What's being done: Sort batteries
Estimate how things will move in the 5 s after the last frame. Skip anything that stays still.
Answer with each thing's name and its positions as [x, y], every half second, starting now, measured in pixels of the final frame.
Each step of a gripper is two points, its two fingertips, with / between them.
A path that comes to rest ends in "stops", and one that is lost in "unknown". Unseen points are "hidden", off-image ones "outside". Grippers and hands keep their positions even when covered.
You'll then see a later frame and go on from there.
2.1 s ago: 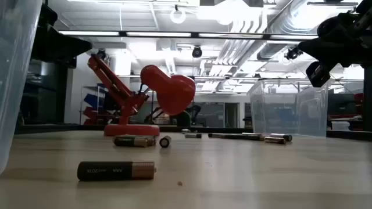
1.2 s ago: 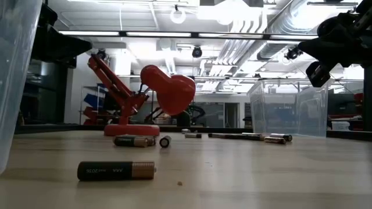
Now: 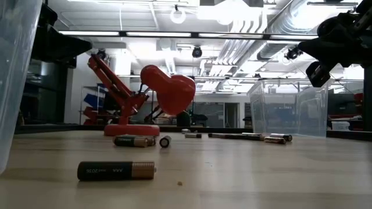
black and copper battery: [275, 140] [275, 140] [275, 140] [275, 140] [275, 140] [275, 140] [275, 140] [275, 140] [275, 140] [270, 129] [264, 115]
robot's right gripper: [298, 49]/[298, 49] [298, 49]/[298, 49] [298, 49]/[298, 49] [298, 49]/[298, 49] [298, 49]/[298, 49] [298, 49]/[298, 49] [284, 49]/[284, 49] outside [295, 80]/[295, 81] [282, 134]/[292, 133] [269, 138]/[278, 136]

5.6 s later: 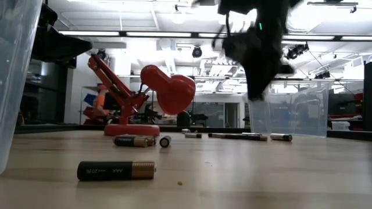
black and copper battery: [256, 99] [279, 55] [280, 132] [280, 132] [280, 132] hidden [280, 132] stops
black and silver battery: [281, 138] [281, 138] [281, 138] [281, 138] [281, 138] [281, 138] [284, 128] [274, 75] [274, 117] [284, 132] [280, 131]
robot's left gripper: [90, 46]/[90, 46] [90, 46]/[90, 46] [90, 46]/[90, 46] [90, 46]/[90, 46] [90, 46]/[90, 46] [90, 46]/[90, 46] [90, 46]/[90, 46] [90, 46]/[90, 46] [90, 46]/[90, 46] [90, 46]/[90, 46] [91, 17]/[91, 17]
robot's right gripper: [251, 98]/[252, 98] [279, 57]/[279, 56] [278, 70]/[285, 69] [280, 65]/[289, 68] [286, 124]/[297, 125] [278, 130]/[288, 131] [284, 144]/[288, 144] [265, 62]/[266, 62] [272, 76]/[278, 74] [250, 28]/[257, 36] outside

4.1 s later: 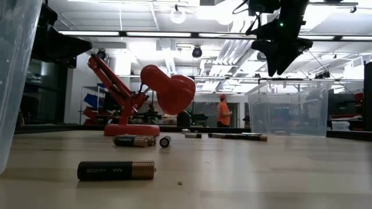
black and copper battery: [280, 132] [280, 132] [278, 132] [273, 131] [271, 131] stops
black and silver battery: [276, 131] [287, 132] [278, 131] [273, 131] [271, 131] stops
black and copper AA battery: [140, 141] [140, 141] [140, 141] [140, 141] [140, 141] [140, 141] [140, 141] [159, 140] [166, 140] [173, 139] [178, 139]
black and copper AA battery: [143, 139] [143, 139] [143, 139] [143, 139] [143, 139] [143, 139] [143, 139] [169, 139] [184, 138] [200, 137] [209, 135]
black and copper AA battery: [127, 139] [127, 139] [127, 139] [127, 139] [127, 139] [127, 139] [127, 139] [133, 113] hidden hidden hidden
black and copper AA battery: [166, 142] [166, 142] [166, 142] [166, 142] [166, 142] [166, 142] [166, 142] [200, 142] [235, 142] [271, 142] [296, 142]
clear plastic bin: [13, 78] [13, 78] [13, 78] [13, 78] [13, 78] [13, 78] [13, 78] [13, 78] [13, 78] [13, 78] [25, 79]
robot's left gripper: [90, 46]/[90, 46] [92, 47]/[92, 47] [92, 7]/[92, 7] outside [117, 27]/[115, 23] [129, 116]/[104, 115] [130, 149]/[107, 149] [134, 112]/[132, 112] outside outside [21, 62]/outside
robot's right gripper: [271, 76]/[278, 74] [242, 3]/[247, 15] outside outside outside outside outside outside outside outside outside

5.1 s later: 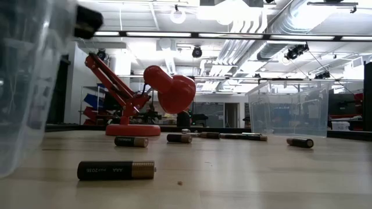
black and copper AA battery: [131, 142] [131, 142] [139, 141] [152, 140] [163, 139] [172, 137] [179, 137] [186, 136] [193, 135] [197, 135] [198, 135]
black and copper AA battery: [179, 139] [184, 138] [189, 137] [194, 137] [192, 123] [164, 57] [115, 9] [67, 93] [52, 138] stops
black and copper AA battery: [300, 142] [316, 142] [330, 143] [339, 143] [344, 143] stops
clear plastic bin: [28, 80] [55, 80] [64, 80] stops
robot's left gripper: [40, 74]/[2, 70] [67, 87]/[55, 86] [46, 71]/[38, 70] outside outside outside outside outside outside outside outside
robot's right gripper: outside outside outside [197, 68]/[202, 74] [195, 135]/[202, 134] [182, 90]/[183, 91] outside/[109, 1] [149, 18]/[152, 27] [195, 98]/[200, 102] [194, 114]/[198, 114] [197, 133]/[200, 132]

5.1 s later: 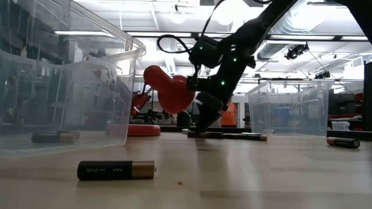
black and copper AA battery: [198, 135] [170, 77] [142, 20] [95, 61] [44, 127] [34, 140] stops
black and silver battery: [252, 136] [252, 136] [252, 136] [252, 136] [252, 136] [252, 136] [252, 136] [252, 136] [258, 136] [262, 136] [265, 136]
robot's right gripper: [197, 135]/[200, 134] [202, 138]/[203, 137] [157, 19]/[158, 22] [99, 6]/[104, 16] [183, 35]/[186, 41] [221, 91]/[228, 97] [210, 126]/[218, 127] [217, 137]/[225, 137] [221, 125]/[221, 125] [220, 114]/[220, 114] [216, 131]/[222, 131]

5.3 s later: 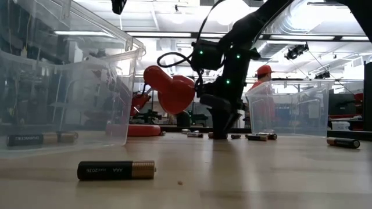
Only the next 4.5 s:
black and copper AA battery: [33, 139] [33, 139] [33, 139] [9, 140] hidden hidden hidden hidden hidden hidden
black and copper AA battery: [53, 138] [53, 138] [53, 138] [59, 137] stops
black and copper AA battery: [218, 135] [202, 81] [117, 38] [34, 119] [4, 139] [1, 139] stops
robot's left gripper: outside outside outside outside [160, 20]/[162, 15] [163, 32]/[163, 30] [142, 21]/[142, 19] [146, 31]/[148, 21] [146, 32]/[149, 19] [146, 31]/[149, 17]
robot's right gripper: [223, 148]/[227, 146] [199, 78]/[200, 79] [109, 11]/[111, 18] [144, 3]/[147, 16] [224, 35]/[230, 42] [210, 70]/[216, 78] [224, 98]/[228, 102] [333, 127]/[336, 125] [330, 123]/[336, 122] [323, 117]/[333, 119]

